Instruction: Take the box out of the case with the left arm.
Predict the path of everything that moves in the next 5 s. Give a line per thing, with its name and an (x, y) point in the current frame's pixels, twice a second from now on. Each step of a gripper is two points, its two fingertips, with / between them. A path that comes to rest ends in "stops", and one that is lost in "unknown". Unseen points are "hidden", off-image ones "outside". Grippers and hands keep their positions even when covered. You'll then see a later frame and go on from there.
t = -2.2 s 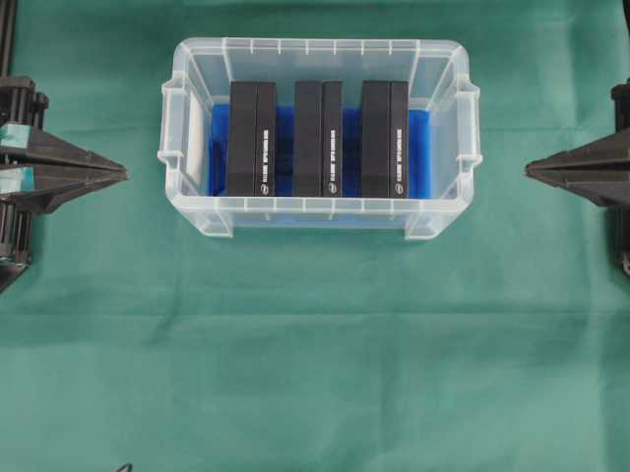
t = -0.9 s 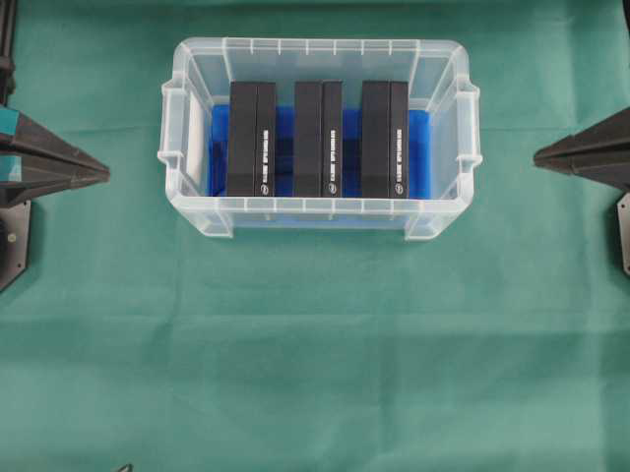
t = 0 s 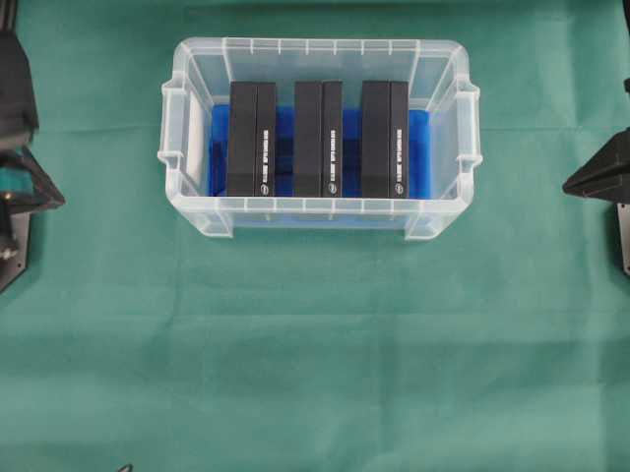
left gripper: (64, 200)/(64, 205) outside outside outside (0, 86)/(21, 96) (0, 81)/(29, 92) (0, 81)/(33, 93) (0, 83)/(38, 95) (19, 84)/(95, 97) (100, 85)/(208, 100) (200, 92)/(306, 107)

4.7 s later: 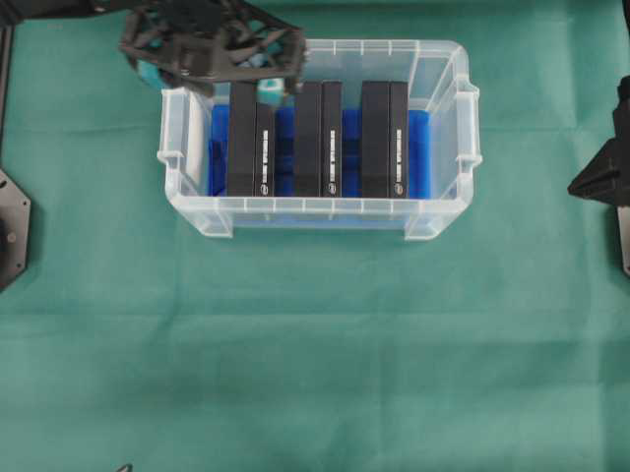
left gripper: (160, 88)/(269, 102) (237, 96)/(343, 111) (258, 107)/(362, 118) (259, 109)/(363, 119) (259, 110)/(364, 121) (259, 115)/(362, 125) (258, 125)/(357, 135) (259, 134)/(353, 143) (261, 138)/(352, 147) (260, 150)/(348, 155) (267, 156)/(348, 160)

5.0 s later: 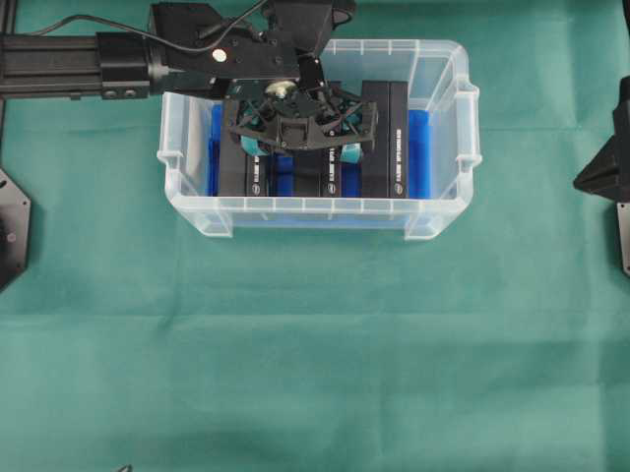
black camera box: (318, 141) (318, 141) (320, 136) (321, 130) (325, 112) (321, 96) (319, 92) (319, 92) (319, 94) (319, 154) (313, 260)
left gripper: (267, 156)/(348, 160) (281, 157)/(346, 159) (287, 148)/(348, 151) (290, 137)/(352, 140) (293, 112)/(357, 116) (288, 92)/(355, 96) (286, 88)/(354, 92) (286, 88)/(354, 92) (286, 92)/(354, 95) (284, 156)/(353, 158) (277, 268)/(348, 268)

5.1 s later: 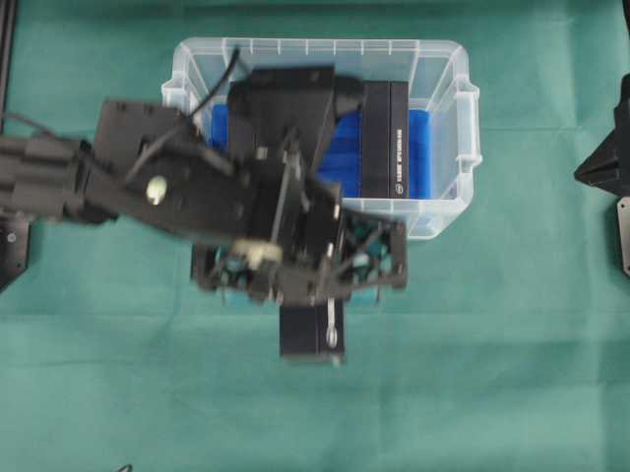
black camera box: (312, 278) (300, 324) (297, 324) (299, 328) (303, 332) (309, 331) stops
left gripper: (276, 287)/(348, 287) (264, 340)/(337, 340) (265, 340)/(330, 340) (268, 344)/(329, 345) (272, 346)/(331, 349) (255, 345)/(340, 352) (242, 327)/(342, 336) (232, 304)/(342, 317) (222, 282)/(341, 297) (188, 293)/(310, 316) (34, 297)/(155, 324)
right gripper: (575, 174)/(575, 179) (577, 171)/(577, 176) (577, 171)/(577, 176) (576, 169)/(576, 174) (575, 164)/(575, 169) (575, 162)/(575, 167) (577, 162)/(577, 167) stops

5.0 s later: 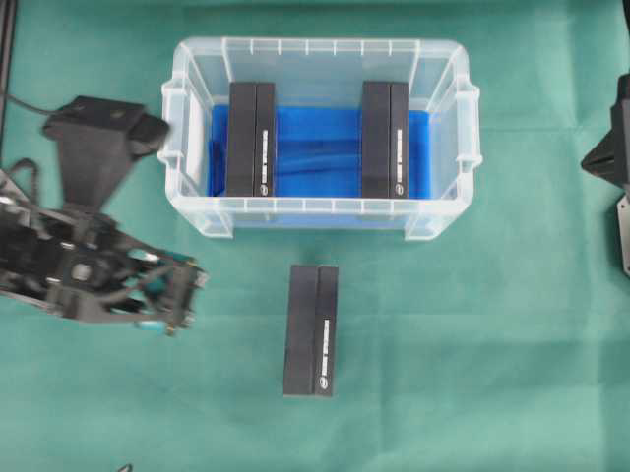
left gripper: (34, 297)/(156, 324) (0, 290)/(65, 309) (0, 238)/(52, 253) (0, 134)/(35, 148) (0, 118)/(41, 133) (0, 119)/(80, 135) (73, 115)/(179, 133) (148, 121)/(262, 137) (161, 124)/(274, 138) (170, 124)/(281, 137) (174, 127)/(283, 139)

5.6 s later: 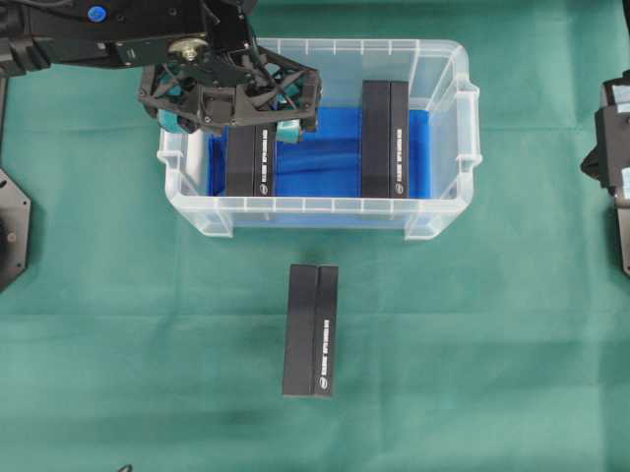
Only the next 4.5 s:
black camera box: (251, 141) (251, 141) (251, 141) (252, 141) (253, 141) (250, 141) (248, 141) (244, 138) (241, 136) (238, 127)
left gripper: (177, 131)/(285, 142) (181, 140)/(285, 147) (181, 152)/(279, 159) (188, 159)/(279, 162) (192, 161)/(280, 161) (194, 162)/(276, 163) (214, 161)/(273, 161) (211, 156)/(270, 156) (208, 150)/(267, 151) (204, 135)/(265, 134)

